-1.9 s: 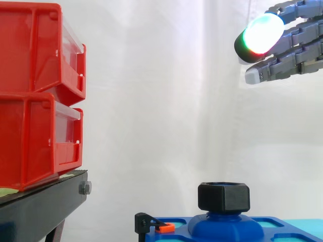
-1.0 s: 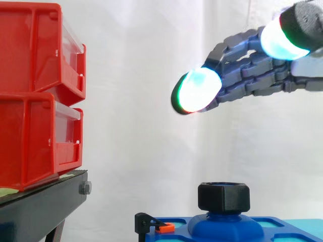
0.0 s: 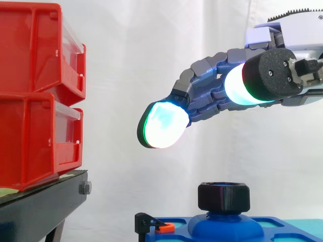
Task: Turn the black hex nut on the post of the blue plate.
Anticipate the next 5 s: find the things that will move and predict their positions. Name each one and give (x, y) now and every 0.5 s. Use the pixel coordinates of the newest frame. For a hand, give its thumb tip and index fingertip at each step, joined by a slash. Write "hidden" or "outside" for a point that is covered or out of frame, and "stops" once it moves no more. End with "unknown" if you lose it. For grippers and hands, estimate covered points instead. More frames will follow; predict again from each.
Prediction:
robot hand with glowing fingertips: (227, 86)/(152, 143) (229, 93)/(153, 147) (228, 106)/(152, 159) (228, 131)/(158, 181) (229, 159)/(166, 206) (244, 179)/(193, 222) (241, 173)/(191, 212) (240, 175)/(192, 207) (243, 173)/(185, 200) (226, 163)/(173, 194) (210, 152)/(162, 188)

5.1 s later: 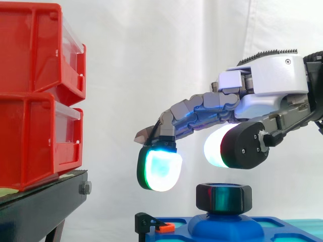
robot hand with glowing fingertips: (206, 150)/(160, 187) (212, 164)/(165, 204) (220, 166)/(174, 205) (224, 159)/(180, 198) (226, 150)/(185, 190) (220, 137)/(180, 181) (208, 128)/(167, 179) (216, 143)/(179, 196) (223, 150)/(187, 201) (223, 148)/(186, 196) (228, 144)/(190, 191)

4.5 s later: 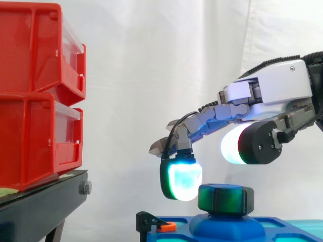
robot hand with glowing fingertips: (223, 148)/(186, 196) (228, 144)/(190, 191) (219, 131)/(182, 182) (213, 130)/(178, 186) (221, 148)/(185, 205) (225, 150)/(188, 204) (227, 147)/(189, 197) (230, 144)/(194, 192) (231, 138)/(193, 184) (228, 131)/(181, 182) (231, 155)/(182, 208)

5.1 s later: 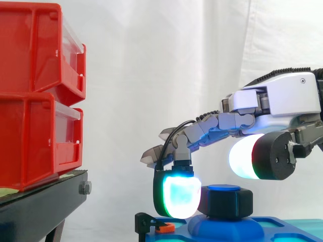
robot hand with glowing fingertips: (232, 160)/(182, 214) (232, 160)/(187, 213) (233, 158)/(189, 208) (234, 153)/(185, 199) (230, 142)/(178, 189) (225, 130)/(172, 178) (221, 133)/(166, 186) (222, 147)/(176, 203) (225, 149)/(180, 204) (227, 148)/(183, 201) (229, 147)/(186, 198)

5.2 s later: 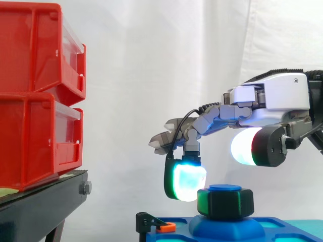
robot hand with glowing fingertips: (233, 148)/(189, 197) (239, 148)/(200, 195) (231, 130)/(192, 178) (230, 135)/(191, 189) (228, 136)/(188, 191) (229, 140)/(188, 194) (231, 145)/(188, 197) (233, 149)/(188, 200) (235, 150)/(190, 198) (235, 146)/(189, 192) (224, 133)/(175, 183)

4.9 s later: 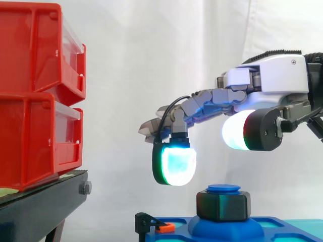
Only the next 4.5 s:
robot hand with glowing fingertips: (225, 132)/(178, 181) (221, 136)/(166, 188) (226, 154)/(181, 202) (230, 161)/(187, 206) (234, 161)/(188, 203) (239, 162)/(189, 202) (233, 154)/(184, 193) (226, 143)/(179, 181) (229, 168)/(177, 194) (236, 197)/(180, 205)

